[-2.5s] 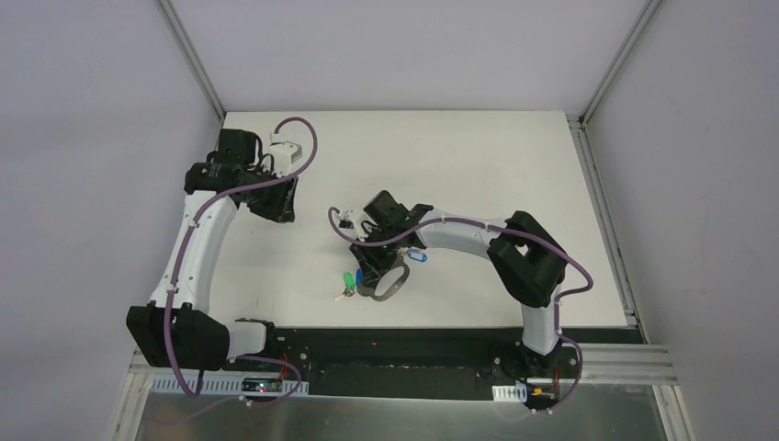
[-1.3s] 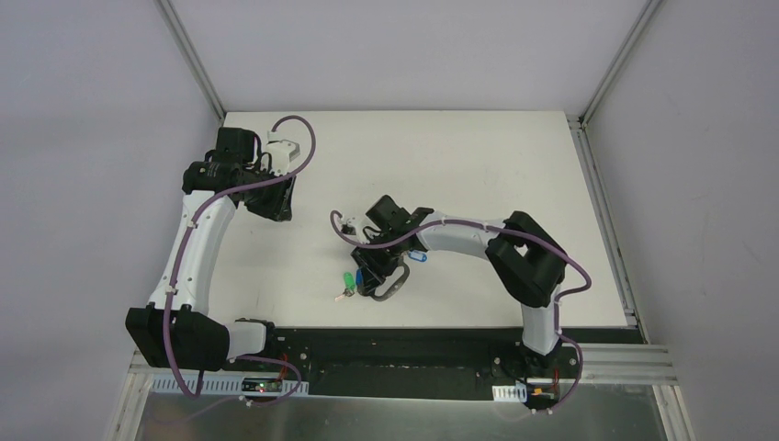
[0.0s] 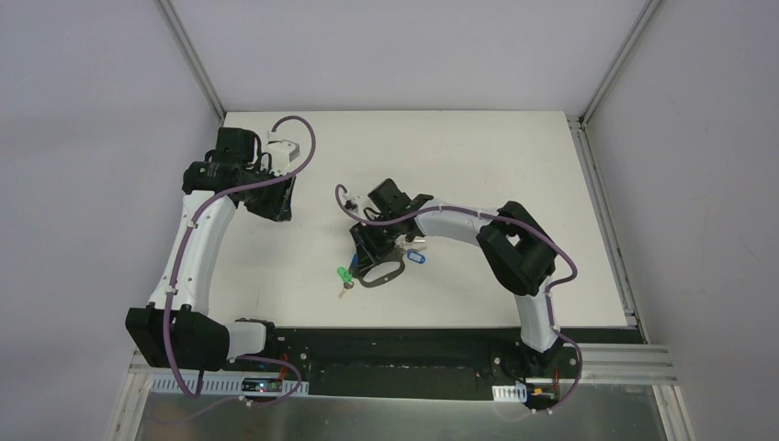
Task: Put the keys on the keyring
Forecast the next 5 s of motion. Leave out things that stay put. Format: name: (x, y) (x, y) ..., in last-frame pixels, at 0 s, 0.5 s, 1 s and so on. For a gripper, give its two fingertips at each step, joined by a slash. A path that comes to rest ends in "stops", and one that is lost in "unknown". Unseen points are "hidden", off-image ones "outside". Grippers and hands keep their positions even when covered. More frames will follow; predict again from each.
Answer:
large metal keyring: (380, 267) (376, 260) (374, 253) (376, 247) (376, 245) (376, 245) (392, 254) (414, 266) (426, 269) stops
key with green tag: (344, 280) (344, 269) (343, 256) (346, 243) (347, 239) (347, 239) (362, 253) (381, 272) (390, 278) stops
key with solid blue tag: (354, 262) (352, 253) (357, 240) (365, 229) (368, 225) (368, 225) (376, 237) (386, 253) (393, 260) stops
key with blue and white tag: (415, 256) (414, 256) (413, 255) (413, 256) (413, 256) (413, 256) (425, 256) (441, 257) (452, 256) stops
key with black tag: (413, 239) (414, 236) (415, 235) (416, 235) (416, 235) (416, 235) (423, 237) (433, 240) hidden hidden hidden
right gripper: (359, 270)/(368, 269) (357, 261)/(366, 260) (358, 246)/(368, 245) (363, 232)/(373, 232) (363, 226)/(374, 226) (364, 227)/(374, 227) (378, 241)/(386, 240) (396, 257)/(403, 256) (407, 263)/(414, 261) stops

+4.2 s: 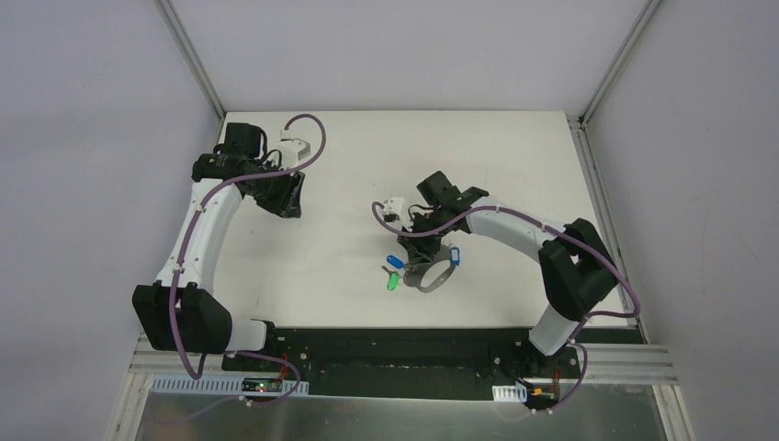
large metal keyring: (430, 269) (430, 269) (430, 269) (420, 262) (410, 255) (413, 250) (421, 248) stops
key with green tag: (392, 279) (392, 279) (392, 279) (394, 270) (396, 260) (406, 256) (417, 256) (416, 254) stops
key with solid blue tag: (396, 262) (396, 262) (396, 262) (400, 255) (405, 248) hidden hidden hidden hidden hidden hidden
key with blue and white tag: (455, 256) (455, 256) (455, 256) (447, 253) (439, 250) hidden hidden (426, 257) (431, 250) stops
left gripper: (285, 218)/(301, 217) (279, 216)/(293, 214) (278, 217)/(292, 214) (288, 219)/(306, 216) (299, 222)/(321, 217) (345, 226)/(363, 223) (399, 232)/(409, 229) (413, 236)/(420, 231) stops
right gripper: (411, 263)/(419, 262) (401, 266)/(409, 267) (403, 262)/(411, 263) (405, 254)/(412, 255) (408, 245)/(413, 246) (414, 237)/(418, 239) (421, 230)/(424, 233) (423, 226)/(426, 229) stops

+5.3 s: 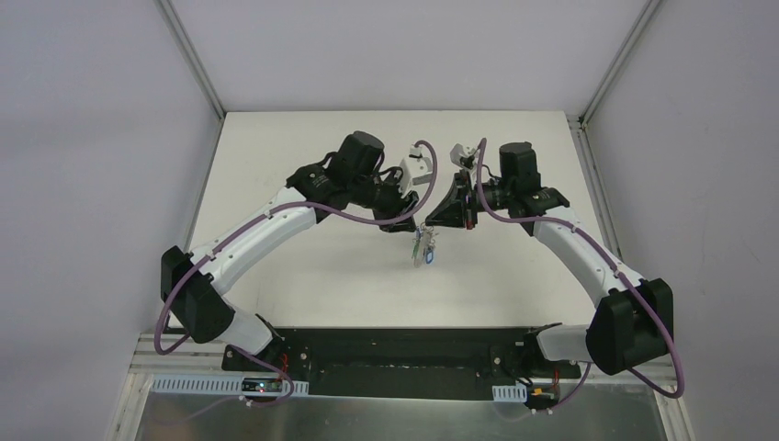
large metal keyring: (421, 245) (424, 244) (426, 244) (424, 246) (424, 245) (426, 240) (427, 232) (427, 228) (425, 229) (416, 237) (410, 241)
key with green tag: (416, 250) (421, 250) (424, 250) (422, 249) (421, 247) (423, 243) (423, 238) (420, 237) (414, 239) (416, 230) (408, 246)
key with solid blue tag: (417, 236) (419, 237) (420, 238) (418, 237) (416, 236) (417, 233) (417, 226) (417, 223) (414, 224) (407, 224) (408, 234)
key with blue and white tag: (430, 255) (428, 251) (428, 254) (426, 257) hidden hidden hidden hidden (434, 225) (407, 249) (411, 241)
left gripper: (409, 231)/(416, 228) (418, 231)/(423, 228) (422, 231)/(427, 228) (421, 229)/(426, 226) (421, 228)/(425, 225) (421, 224)/(425, 222) (420, 217)/(424, 215) (419, 215)/(423, 212) (416, 216)/(420, 213) (411, 216)/(415, 213) (413, 227)/(417, 224)
right gripper: (425, 222)/(427, 225) (426, 222)/(428, 225) (427, 222)/(429, 225) (429, 222)/(432, 230) (431, 225)/(433, 232) (432, 223)/(434, 226) (435, 215)/(436, 219) (435, 211)/(436, 214) (433, 207)/(435, 211) (434, 193)/(434, 203) (420, 208)/(421, 217)

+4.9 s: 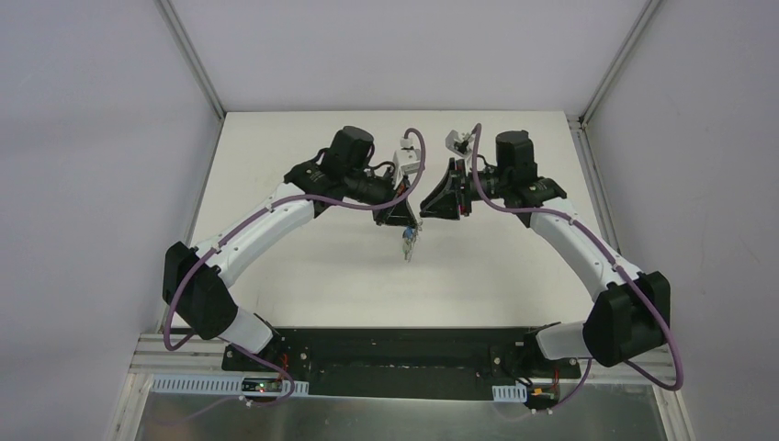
key with green tag: (408, 246) (410, 246) (421, 244) (419, 240) (421, 238) (419, 235) (418, 232) (414, 236) (414, 234) (413, 246) (411, 255)
key with black tag: hidden hidden hidden hidden hidden hidden hidden hidden (403, 230) (405, 248) hidden

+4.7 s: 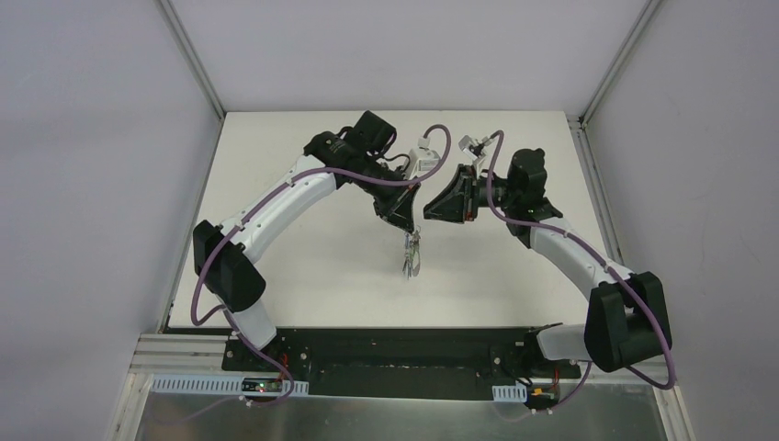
large metal keyring: (414, 253) (414, 247) (423, 245) (423, 240) (423, 236) (420, 239) (419, 245) (416, 246) (421, 236) (419, 230) (418, 229)
key with green tag: (410, 257) (411, 253) (428, 247) (426, 242) (423, 237) (421, 238) (418, 243) (414, 249) (416, 237) stops
key with solid blue tag: (409, 244) (410, 239) (410, 240) (409, 236) (407, 232) (404, 234) (402, 242) (402, 242) (404, 229) (408, 222) (410, 220)
key with blue and white tag: (408, 262) (413, 246) (410, 244) hidden hidden hidden hidden hidden (411, 240) (407, 229) (412, 231)
key with black tag: (407, 264) hidden (399, 239) hidden hidden (410, 255) hidden (410, 256) hidden (405, 232) (409, 235)
left gripper: (410, 233)/(415, 230) (411, 231)/(416, 229) (411, 230)/(416, 228) (411, 227)/(416, 224) (411, 223)/(416, 221) (409, 224)/(414, 222) (409, 231)/(414, 229) (408, 231)/(413, 229) (407, 221)/(413, 219) (409, 213)/(414, 210) (413, 211)/(417, 209)
right gripper: (424, 210)/(425, 218) (416, 220)/(419, 227) (417, 225)/(419, 230) (417, 219)/(418, 224) (417, 213)/(418, 218) (417, 211)/(418, 218) (415, 214)/(416, 223) (413, 219)/(415, 223) (416, 208)/(417, 212) (418, 202)/(419, 206) (419, 201)/(420, 205)

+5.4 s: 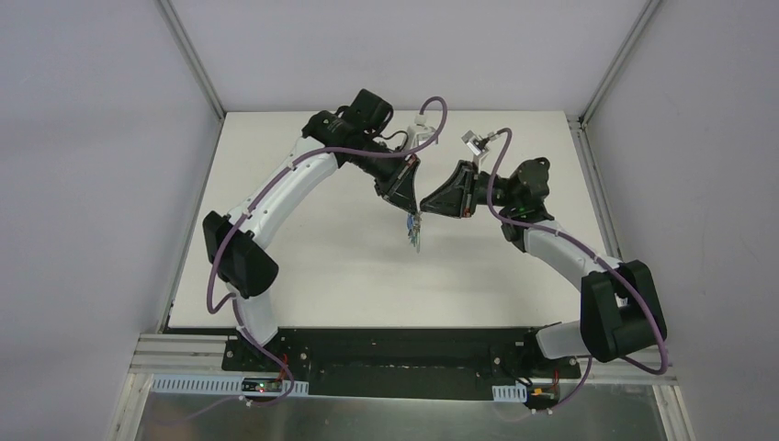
key with green tag: (414, 236) (415, 242) (416, 248) (426, 239) (425, 233) (408, 247) (415, 251) (424, 242) (426, 229) (430, 226) (424, 239)
key with solid blue tag: (410, 223) (407, 230) (404, 237) (406, 229) (412, 223) (403, 236) (404, 239) (407, 237) (412, 227) (413, 223) (408, 231)
key with blue and white tag: (413, 231) (407, 238) (402, 245) (405, 243) (414, 232) (408, 248) (410, 251) (406, 257) (413, 245) stops
key with black tag: hidden hidden (399, 247) (402, 245) hidden hidden hidden (403, 257) hidden (403, 223) hidden
left gripper: (413, 214)/(417, 212) (410, 221)/(415, 218) (407, 227)/(412, 225) (410, 221)/(416, 218) (415, 213)/(420, 211) (409, 230)/(414, 227) (408, 231)/(413, 229) (410, 226)/(416, 224) (413, 216)/(419, 213) (413, 212)/(418, 210) (410, 221)/(415, 218)
right gripper: (420, 205)/(421, 211) (416, 212)/(418, 217) (413, 220)/(415, 224) (416, 211)/(417, 216) (420, 203)/(422, 206) (420, 206)/(421, 214) (416, 215)/(418, 222) (416, 215)/(418, 220) (420, 203)/(421, 208) (421, 199)/(422, 204) (419, 207)/(420, 214)

